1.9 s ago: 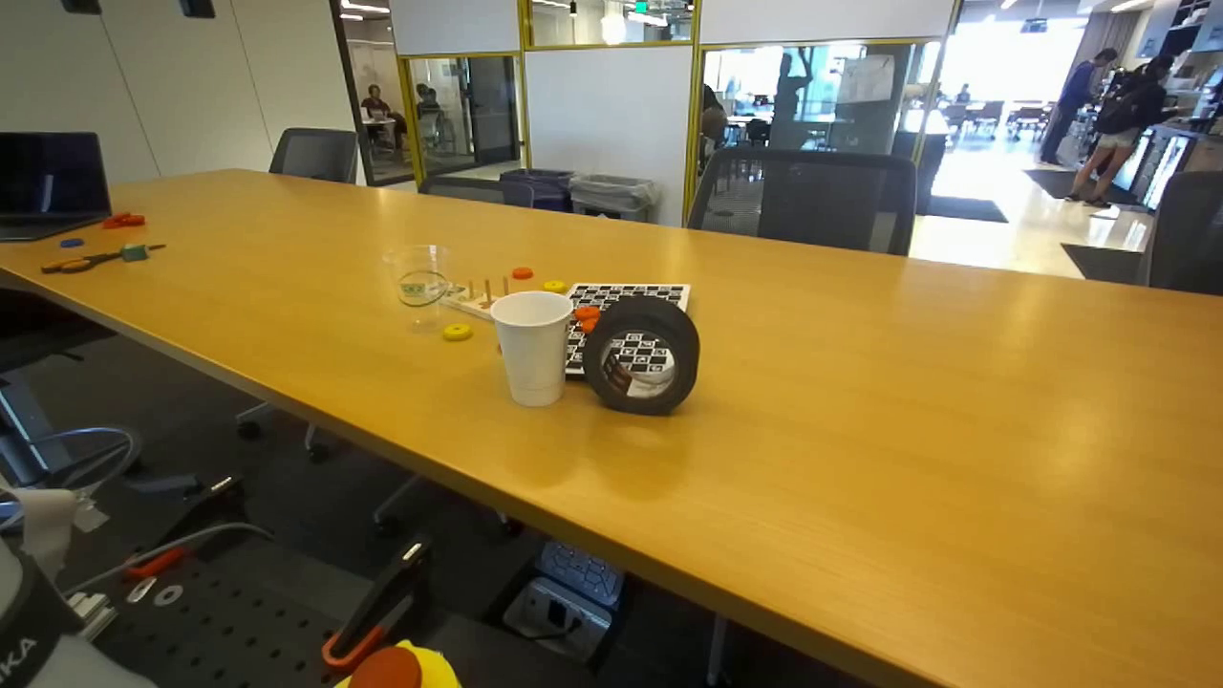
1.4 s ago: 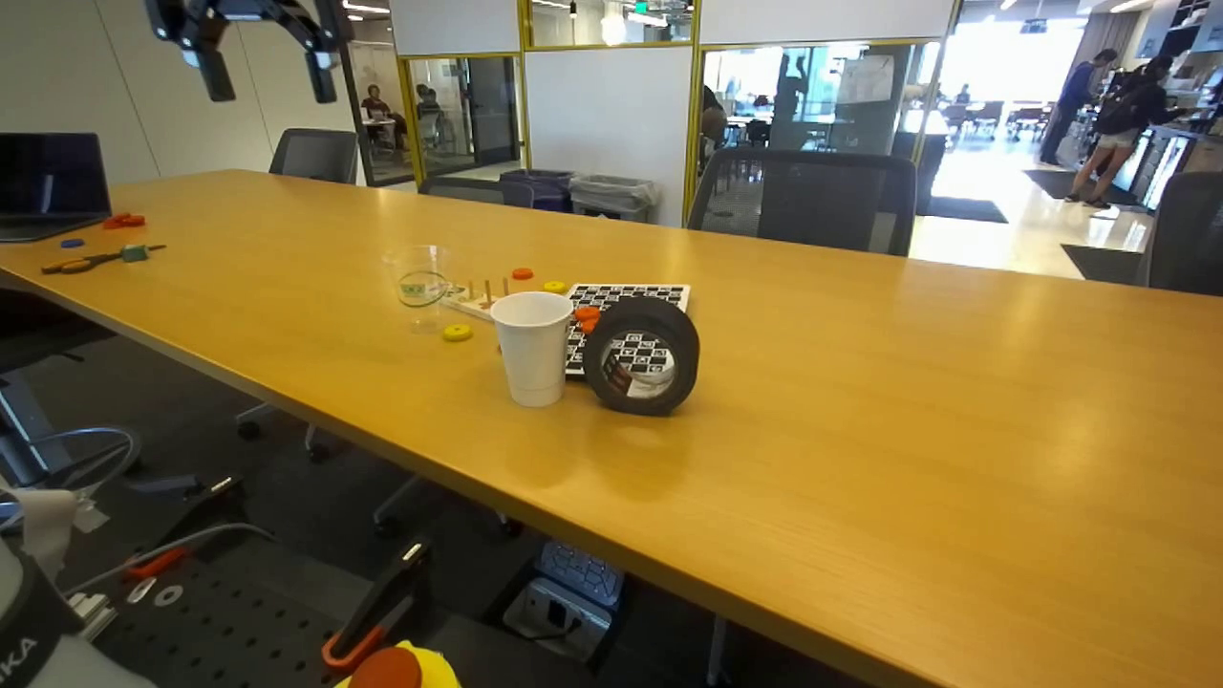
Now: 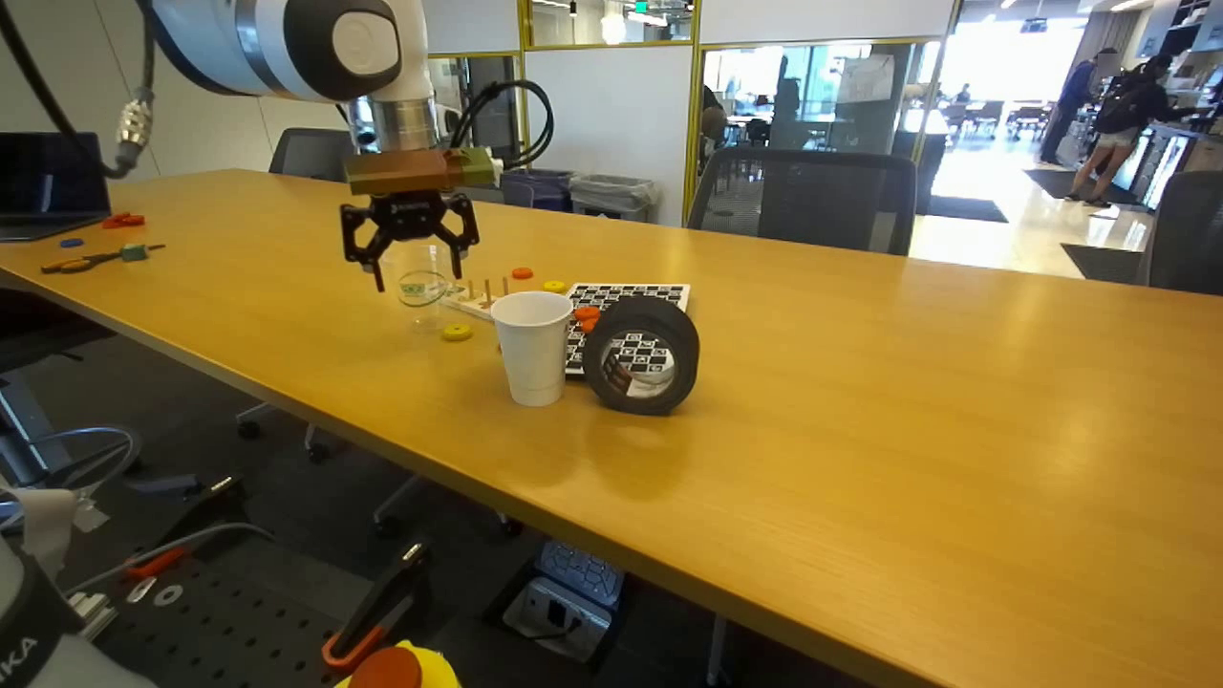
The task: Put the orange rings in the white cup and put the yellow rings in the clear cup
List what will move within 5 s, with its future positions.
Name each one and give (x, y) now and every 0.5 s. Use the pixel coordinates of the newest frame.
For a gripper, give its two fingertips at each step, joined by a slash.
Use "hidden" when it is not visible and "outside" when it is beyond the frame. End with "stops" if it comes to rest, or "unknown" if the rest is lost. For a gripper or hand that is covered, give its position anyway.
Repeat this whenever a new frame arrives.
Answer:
yellow ring: (457, 333) (457, 333) (457, 333) (457, 333) (457, 333) (460, 333) (476, 334) (457, 299) (425, 254) (408, 235) (406, 234)
gripper: (454, 275)/(385, 288) (465, 304)/(400, 318) (488, 320)/(426, 334) (496, 322)/(436, 336) (497, 325)/(437, 338) (492, 329)/(448, 338) (489, 335)/(462, 339) (482, 306)/(453, 308) (440, 255)/(409, 258) (415, 225)/(384, 228) (413, 234)/(383, 235)

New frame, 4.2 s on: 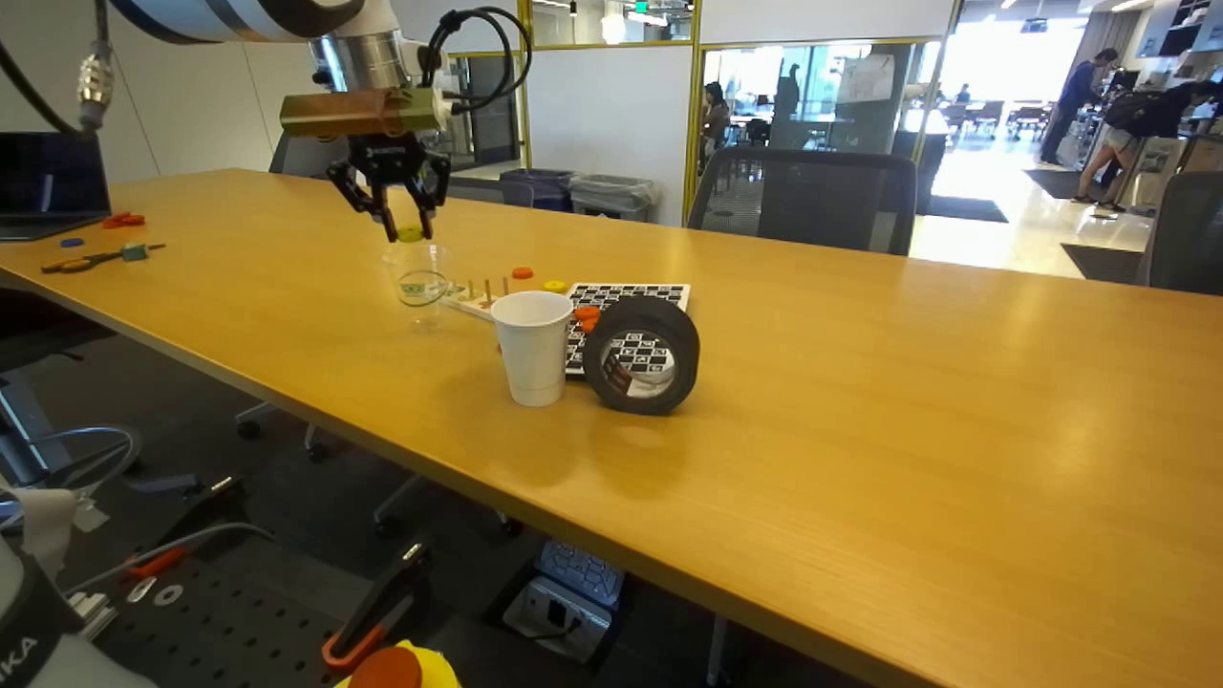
yellow ring: (409, 235) (407, 234) (406, 233) (416, 298) (414, 325) stops
gripper: (428, 237)/(397, 240) (411, 227)/(381, 229) (418, 235)/(388, 236) (440, 240)/(400, 241) (472, 240)/(407, 241) (508, 248)/(439, 258) (512, 284)/(446, 303) (515, 297)/(464, 322) (529, 318)/(488, 344) (535, 330)/(499, 357) (534, 329)/(500, 357)

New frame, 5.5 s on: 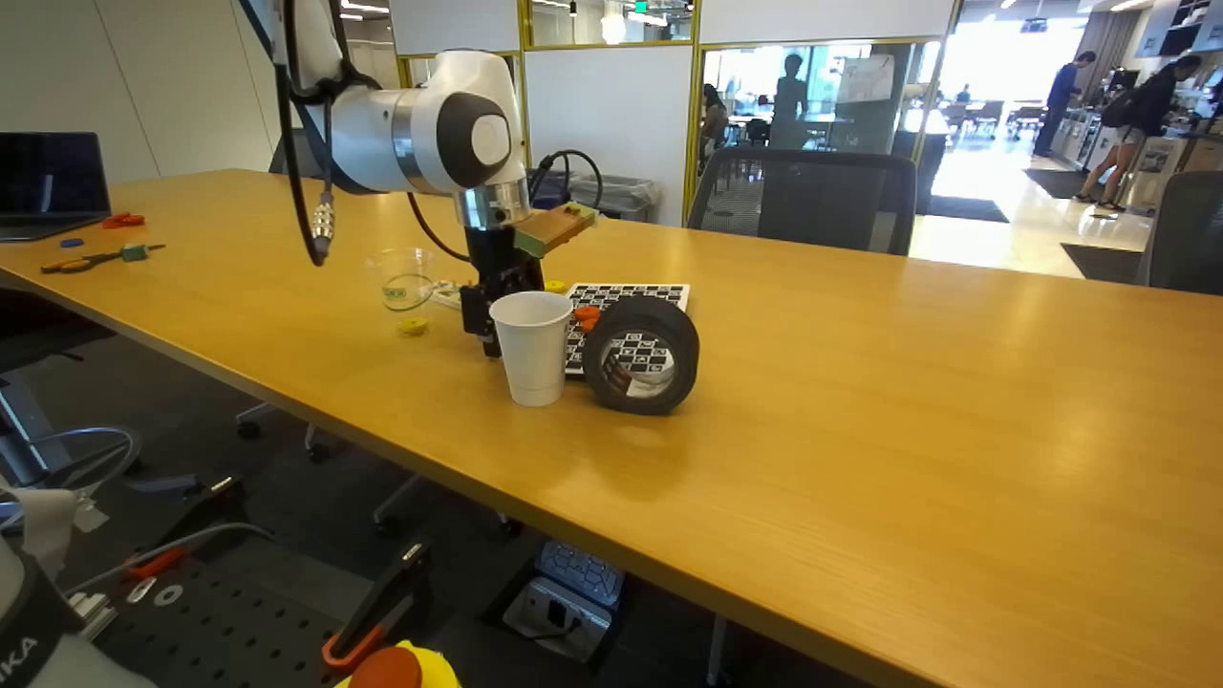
gripper: (527, 327)/(495, 355) (526, 327)/(496, 355) (526, 328)/(498, 356) (523, 336)/(505, 354) (515, 340)/(499, 351) (496, 283)/(468, 287) (497, 255)/(461, 256) (535, 280)/(498, 285) (551, 304)/(510, 308) (586, 276)/(507, 282) (595, 248)/(524, 259)

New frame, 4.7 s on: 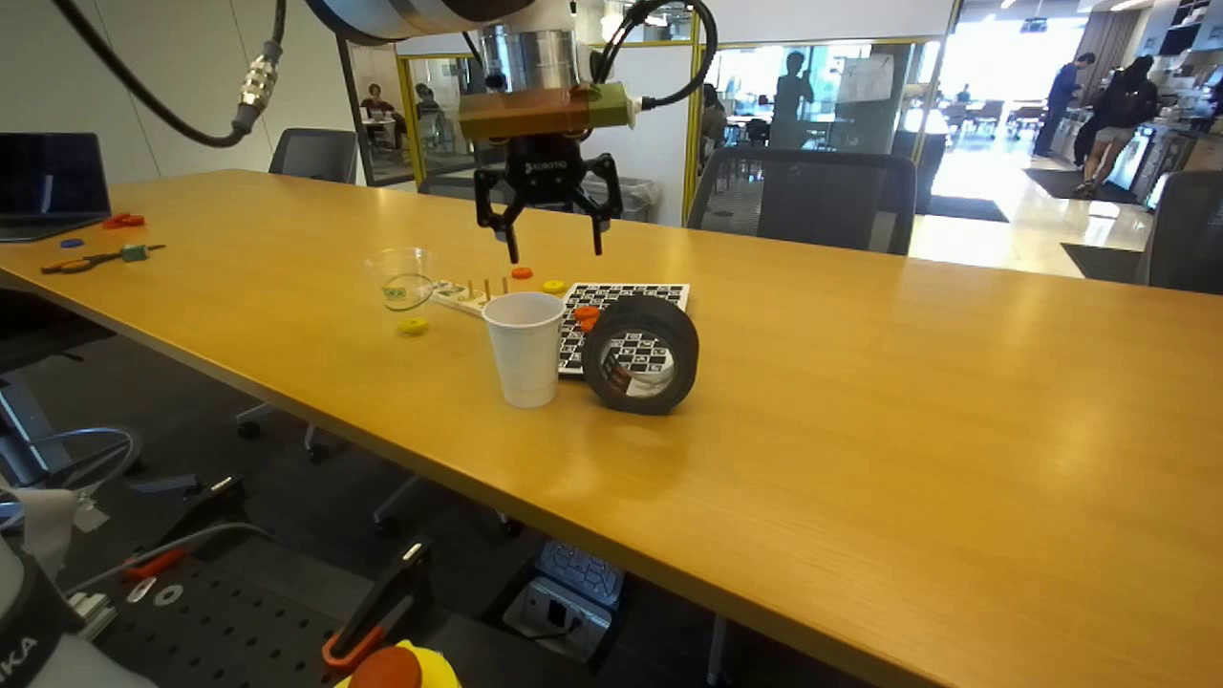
orange ring: (594, 325) (594, 325) (594, 325) (594, 325) (597, 324) (600, 323) (577, 275) (532, 246) (516, 264) (516, 285) hidden
gripper: (595, 252)/(520, 261) (593, 268)/(527, 277) (606, 302)/(545, 312) (626, 316)/(566, 326) (624, 323)/(582, 330) (616, 324)/(590, 328) (593, 279)/(563, 281) (550, 249)/(516, 249) (534, 271)/(499, 268) (542, 301)/(499, 295) (568, 276)/(494, 270)

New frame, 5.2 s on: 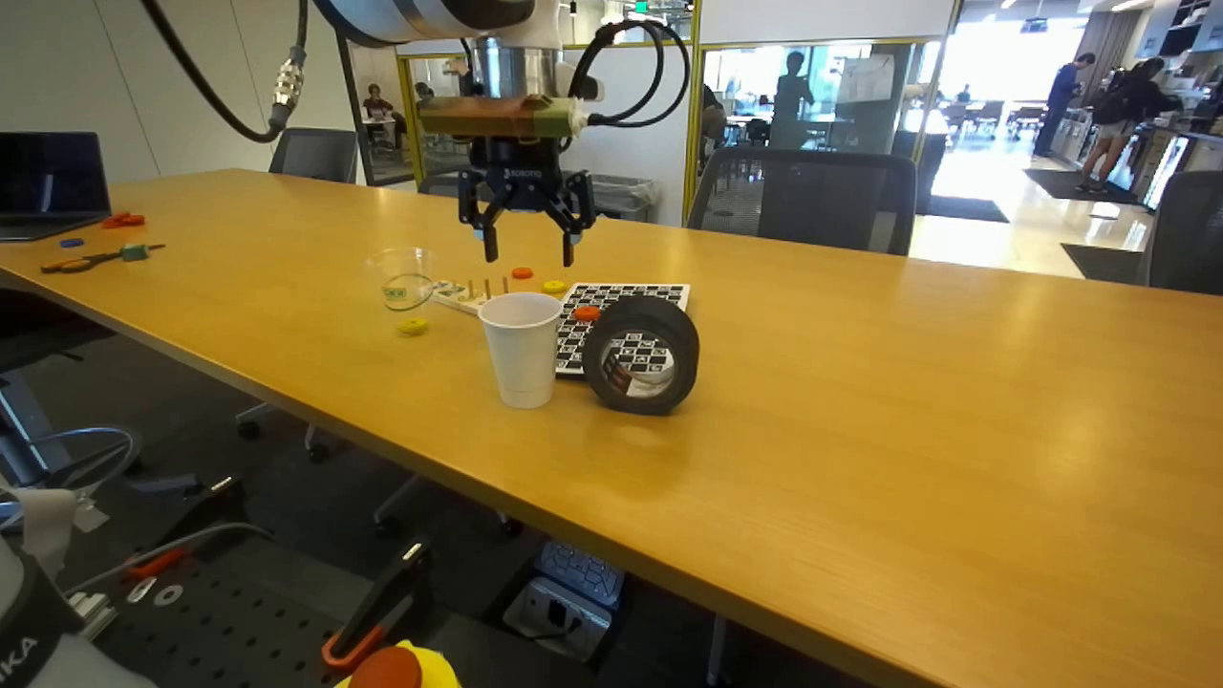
orange ring: (587, 313) (587, 313) (587, 313) (587, 313) (587, 313) (587, 313) (588, 307) (582, 279) (555, 250) (517, 243) (503, 275)
gripper: (566, 265)/(496, 262) (588, 288)/(526, 287) (608, 304)/(551, 303) (612, 307)/(557, 305) (608, 310)/(564, 308) (600, 314)/(575, 312) (601, 312)/(577, 311) (605, 280)/(579, 279) (572, 242)/(542, 241) (537, 244)/(505, 241) (523, 277)/(491, 271)

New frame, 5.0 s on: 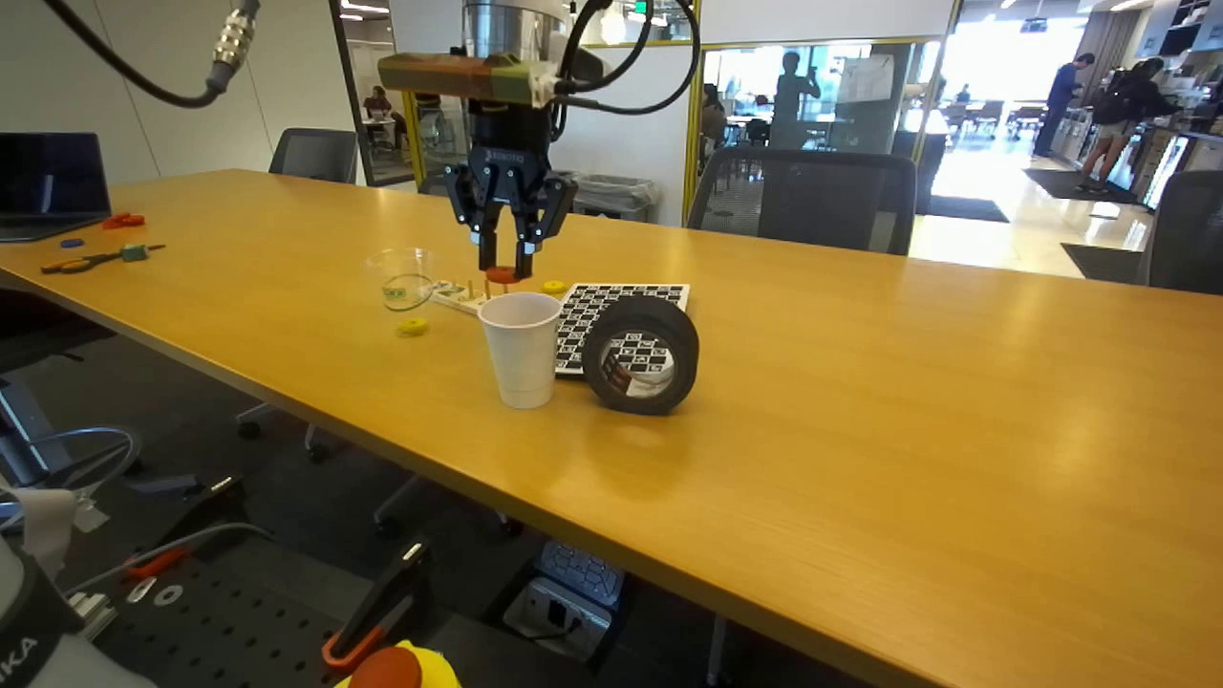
gripper: (523, 277)/(491, 271) (528, 294)/(497, 286) (561, 288)/(502, 273) (567, 230)/(506, 219) (538, 232)/(498, 214) (552, 244)/(534, 223) (566, 266)/(567, 245) (559, 282)/(571, 262) (546, 289)/(559, 271) (546, 296)/(559, 278) (550, 298)/(562, 281)

